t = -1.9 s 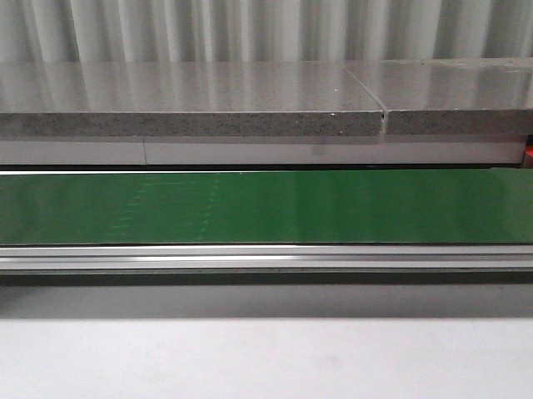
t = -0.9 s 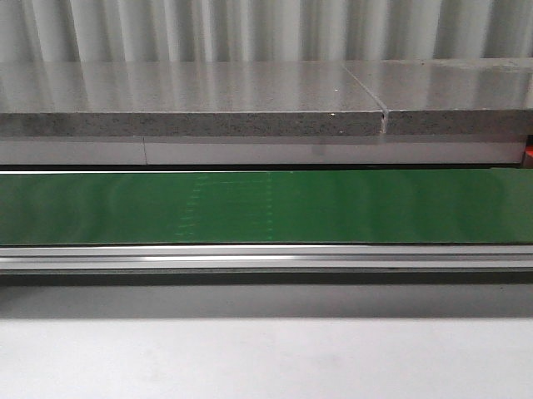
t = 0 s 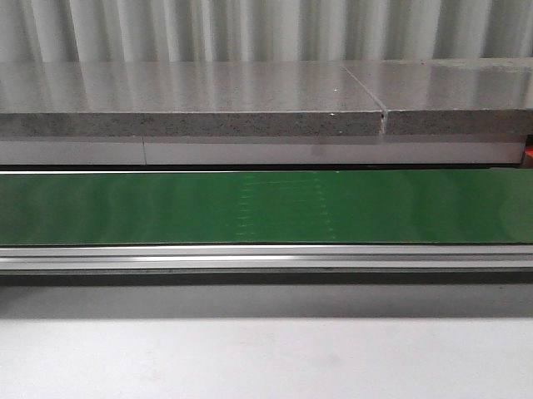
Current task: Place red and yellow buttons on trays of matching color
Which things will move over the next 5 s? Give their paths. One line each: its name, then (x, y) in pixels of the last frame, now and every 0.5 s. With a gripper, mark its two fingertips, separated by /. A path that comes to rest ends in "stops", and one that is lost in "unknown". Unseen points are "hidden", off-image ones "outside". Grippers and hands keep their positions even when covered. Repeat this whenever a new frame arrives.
red push button: hidden hidden hidden hidden (10, 173) (40, 172) (73, 172) (107, 171) (138, 171) (172, 171) (205, 171)

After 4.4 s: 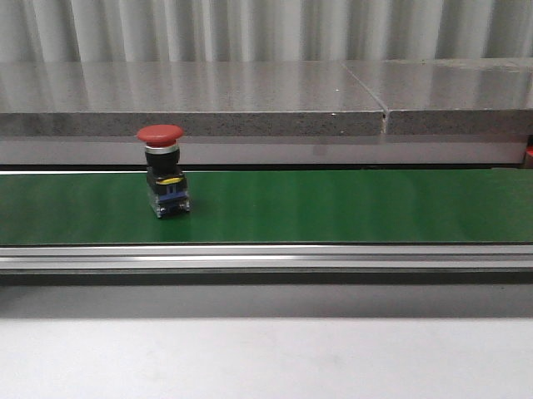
red push button: (165, 171) (198, 171) (232, 170) (264, 170) (291, 170) (326, 170) (353, 170) (388, 170) (420, 167) (450, 164) (468, 162)
yellow push button: hidden hidden hidden hidden hidden (2, 174) (24, 174) (57, 173) (89, 173) (121, 172) (154, 172)

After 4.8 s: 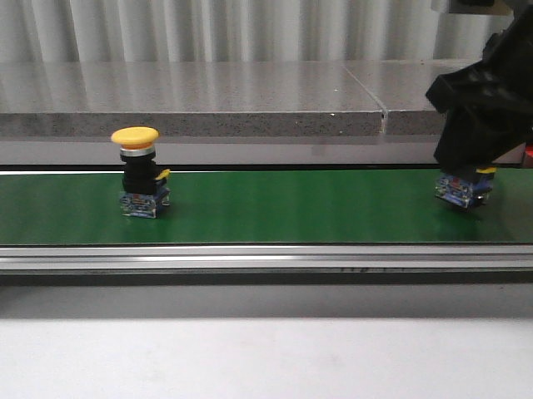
yellow push button: (141, 172) (173, 172) (205, 172) (237, 172) (268, 172) (299, 171) (331, 171) (364, 170) (399, 170) (434, 170) hidden
black robot gripper: (450, 170)/(476, 163) outside outside outside outside outside outside outside (486, 160)/(530, 150) (429, 172)/(481, 160) outside

